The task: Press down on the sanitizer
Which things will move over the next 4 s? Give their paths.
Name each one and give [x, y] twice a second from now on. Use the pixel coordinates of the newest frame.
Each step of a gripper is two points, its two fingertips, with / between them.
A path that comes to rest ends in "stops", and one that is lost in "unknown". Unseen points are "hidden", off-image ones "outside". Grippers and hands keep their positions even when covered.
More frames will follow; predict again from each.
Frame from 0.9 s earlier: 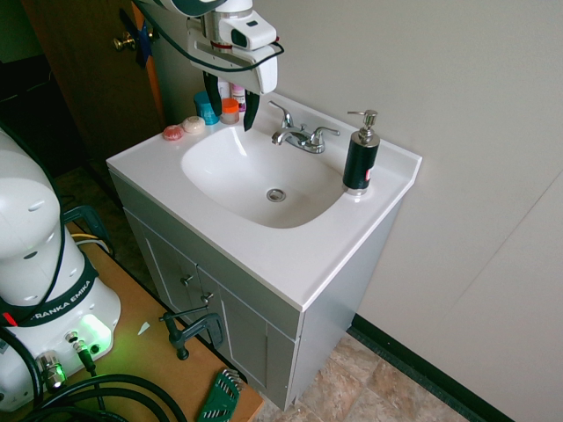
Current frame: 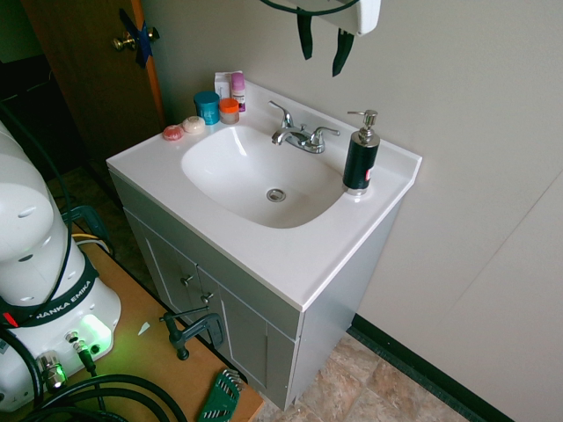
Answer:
gripper: [333, 73]/[305, 57] [365, 85]/[343, 70] [371, 100]/[362, 93] [369, 110]/[369, 110] [373, 110]/[373, 110] [373, 109]/[373, 109] [374, 116]/[374, 116] [365, 83]/[365, 83] [313, 72]/[307, 68]

